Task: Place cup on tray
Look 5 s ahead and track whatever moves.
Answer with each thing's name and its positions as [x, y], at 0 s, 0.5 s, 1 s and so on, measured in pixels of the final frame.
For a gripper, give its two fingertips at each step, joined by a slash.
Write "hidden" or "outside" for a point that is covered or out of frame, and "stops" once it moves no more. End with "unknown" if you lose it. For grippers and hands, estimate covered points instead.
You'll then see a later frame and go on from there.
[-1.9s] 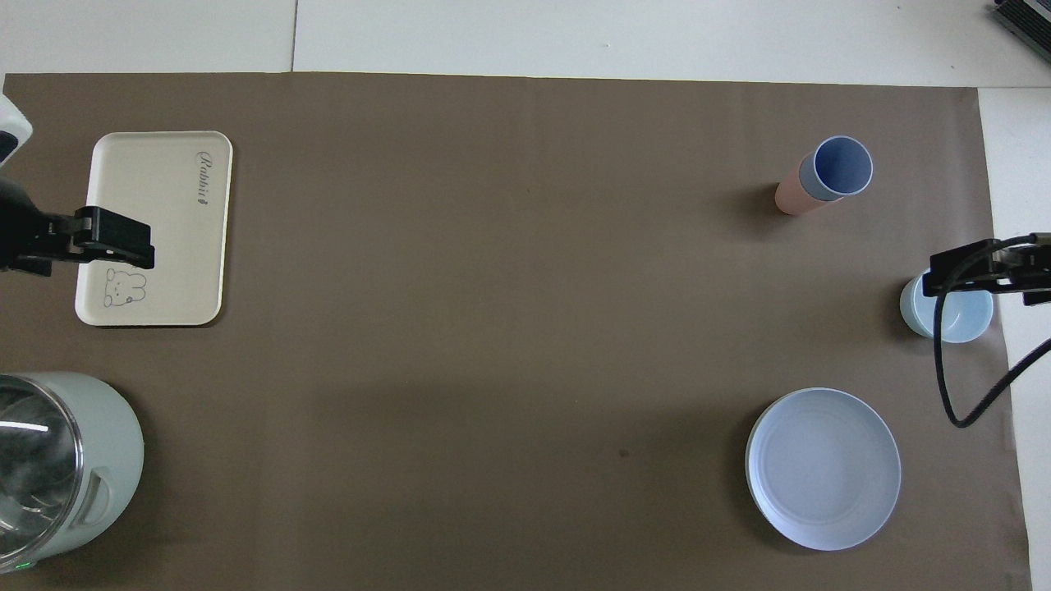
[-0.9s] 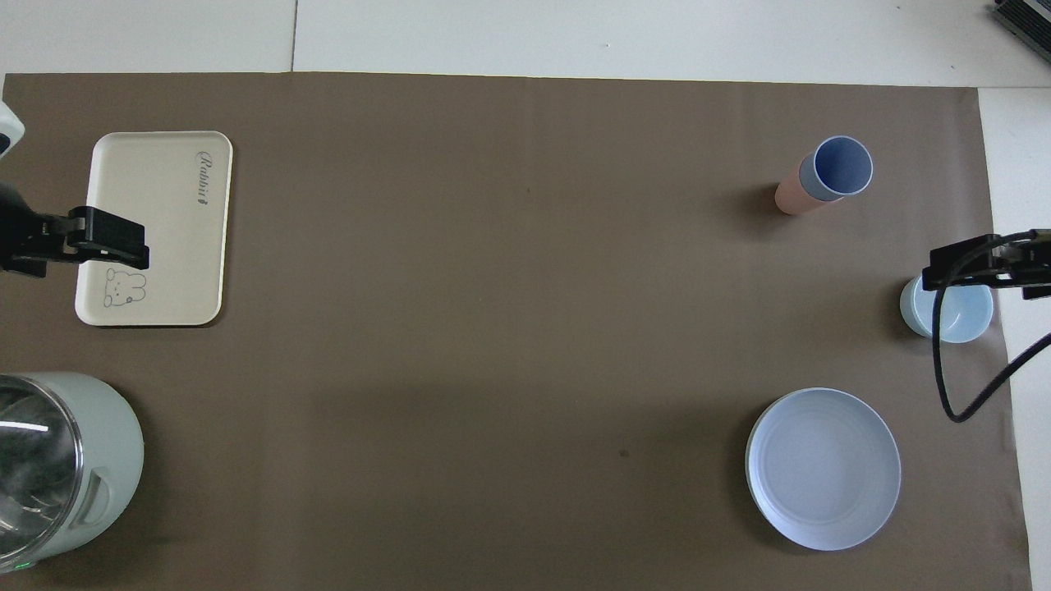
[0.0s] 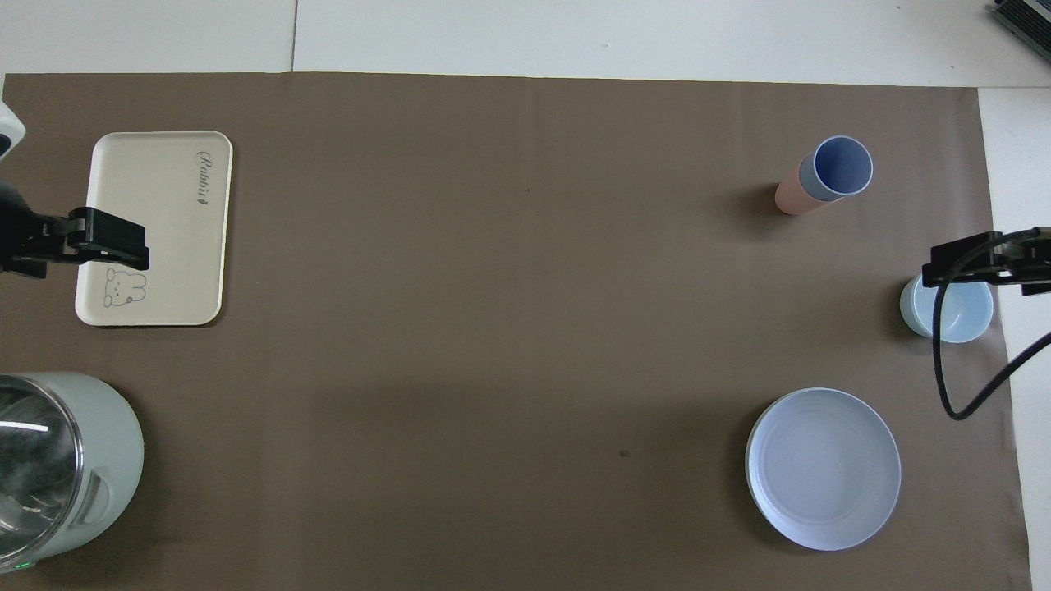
robot's right gripper: [1024, 283]/[931, 275] outside/[970, 242] [990, 191]/[945, 235] [925, 187]/[898, 231] [876, 178]/[855, 221] [862, 163]/[842, 206] [857, 159]/[837, 203] [856, 152]/[833, 197] [833, 144]/[809, 187] [826, 160]/[804, 203] [819, 168]/[797, 211]

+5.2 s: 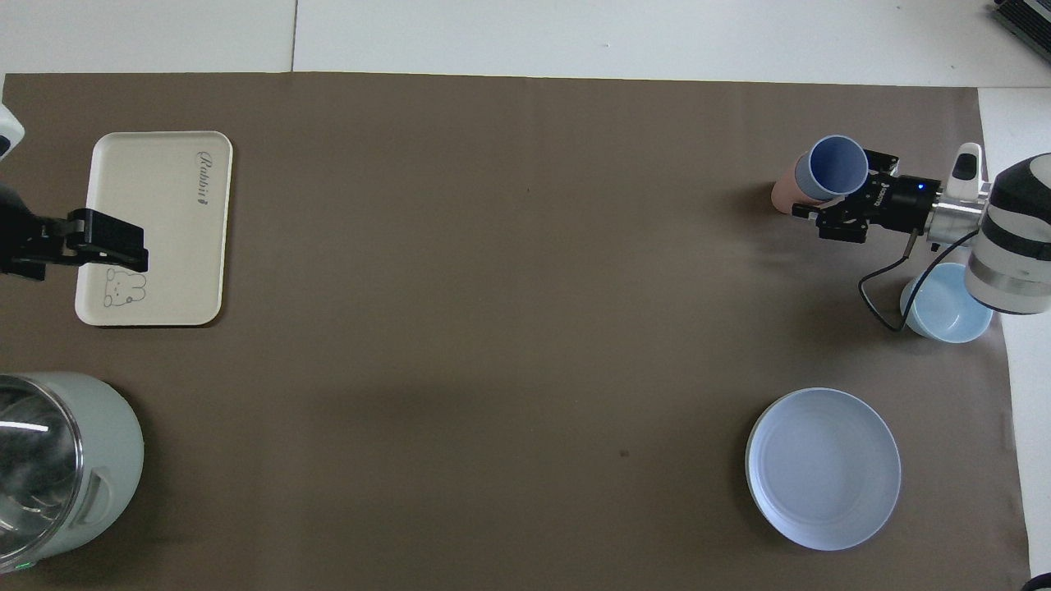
blue ribbed cup: [826, 171] [824, 172] [834, 155] [779, 105] [719, 99] [655, 119] [591, 143] [526, 180] [521, 194] stops
pink cup: [806, 186] [805, 186] [811, 171] [759, 132] [710, 130] [652, 154] [591, 183] [530, 220] [526, 233] stops
robot's left gripper: [139, 259]/[41, 268] [126, 262]/[28, 270] [116, 265]/[17, 271] [109, 266]/[15, 270] [128, 262]/[43, 267] [141, 243]/[58, 249] [252, 231]/[170, 244] [377, 180]/[311, 206] [434, 111]/[384, 143] [502, 145]/[458, 172] [503, 182]/[461, 204]
robot's right gripper: [814, 165]/[792, 207] [808, 166]/[790, 202] [817, 152]/[796, 190] [780, 108]/[747, 142] [712, 119]/[670, 145] [669, 144]/[620, 162] [592, 180]/[540, 195] [555, 205]/[500, 222] [561, 213]/[508, 233] [561, 215]/[507, 234] [555, 219]/[501, 239]

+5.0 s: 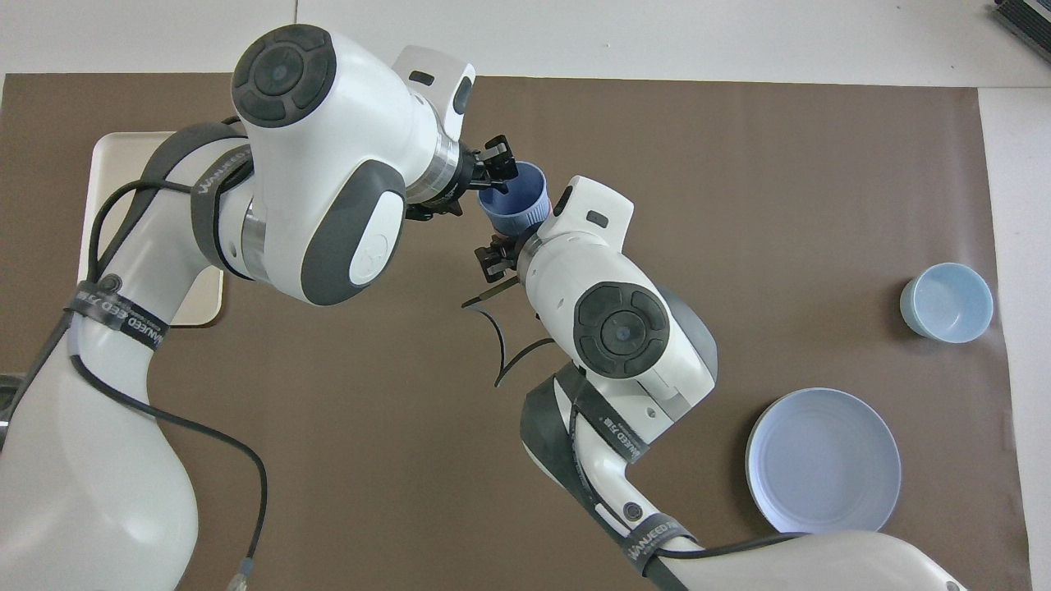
blue ribbed cup: [516, 200] [516, 202] [518, 204] [522, 199] [459, 169] [334, 117] [161, 137] [116, 192] [133, 231] [144, 232] [143, 233]
pink cup: [521, 240] [521, 241] [521, 243] [523, 240] [537, 226] [558, 204] [642, 158] [720, 142] [777, 147] [796, 166] [796, 201]
robot's left gripper: [503, 183]/[461, 204] [500, 216]/[478, 226] [498, 221]/[493, 223] [499, 216]/[495, 218] [486, 194]/[481, 196] [327, 128]/[323, 131] [112, 135]/[107, 136] [70, 206]/[66, 207] [110, 238]/[107, 240] [120, 233]/[104, 241] [84, 196]/[24, 217]
robot's right gripper: [555, 219]/[501, 239] [554, 221]/[501, 241] [555, 222]/[502, 242] [558, 219]/[504, 239] [560, 218]/[506, 238] [575, 208]/[521, 228] [672, 148]/[618, 169] [752, 127]/[705, 152] [788, 141]/[748, 168] [803, 168]/[770, 198] [803, 187]/[773, 220]

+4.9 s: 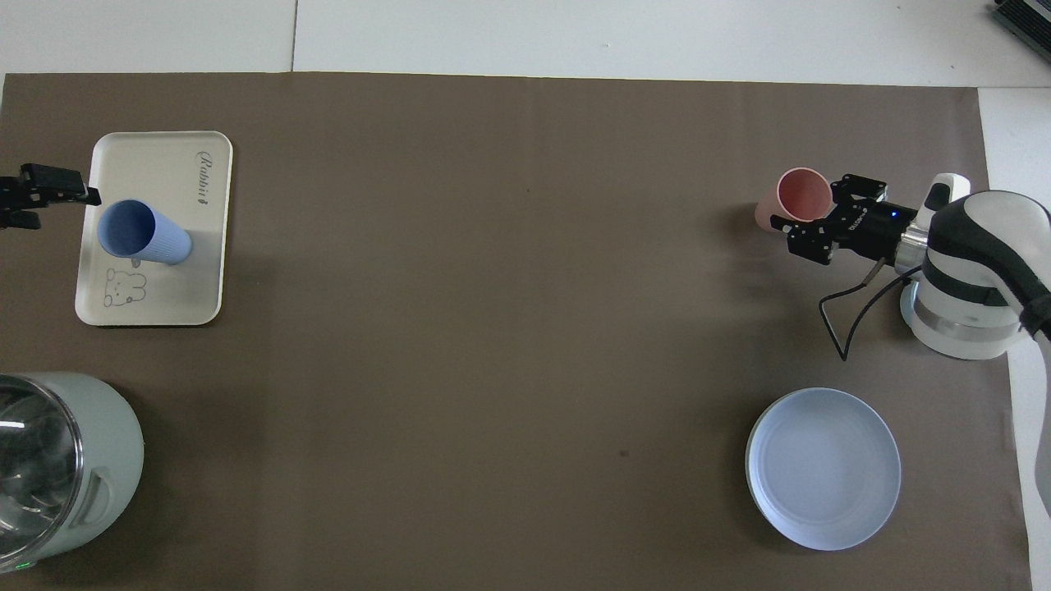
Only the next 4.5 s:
robot's left gripper: [94, 197]/[38, 219] [114, 196]/[30, 201] [96, 221]/outside [98, 226]/[3, 231] stops
robot's right gripper: [802, 186]/[771, 218] [804, 193]/[775, 227] [810, 193]/[775, 234] [815, 186]/[779, 227] [822, 168]/[783, 208] [831, 155]/[784, 192] [874, 174]/[814, 203] [956, 242]/[877, 251] [1040, 301]/[947, 298] [1048, 308]/[957, 304]

